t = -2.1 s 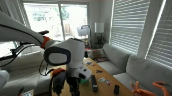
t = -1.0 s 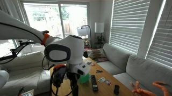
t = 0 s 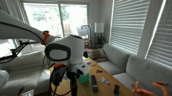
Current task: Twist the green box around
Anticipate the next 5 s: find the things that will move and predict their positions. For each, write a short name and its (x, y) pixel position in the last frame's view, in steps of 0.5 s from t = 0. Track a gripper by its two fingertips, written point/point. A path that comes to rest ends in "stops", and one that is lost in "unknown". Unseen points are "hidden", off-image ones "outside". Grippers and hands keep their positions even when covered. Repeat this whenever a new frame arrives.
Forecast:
gripper: outside/(72, 86) (68, 83)/(70, 74) (70, 74)/(75, 67) (76, 73)/(81, 66) (78, 73)/(84, 66) (78, 73)/(84, 67) (79, 73)/(84, 67) (80, 72)/(84, 67) (79, 72)/(83, 67) (80, 73)/(82, 68) (81, 72)/(82, 67)

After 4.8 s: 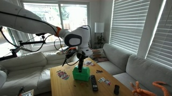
green plastic chest box: (81, 74) (81, 74) (81, 73) (81, 73) (80, 74) (81, 74) (82, 74) (82, 74) (81, 75) (79, 75) (77, 75)
gripper: (80, 72)/(82, 67) (81, 72)/(82, 67) (83, 71)/(81, 66) (81, 72)/(78, 67) (80, 74)/(76, 68) (81, 76)/(77, 69) (84, 75)/(81, 69) (85, 74)/(81, 69) (84, 73)/(79, 69) (83, 72)/(76, 70) (82, 72)/(74, 72)

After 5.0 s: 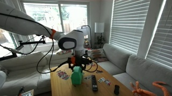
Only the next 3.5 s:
gripper: (82, 72)/(74, 72) (83, 73)/(75, 74) (83, 71)/(76, 74) (85, 70)/(76, 73) (86, 64)/(76, 67) (85, 59)/(74, 59) (84, 58)/(74, 56) (83, 58)/(76, 55)

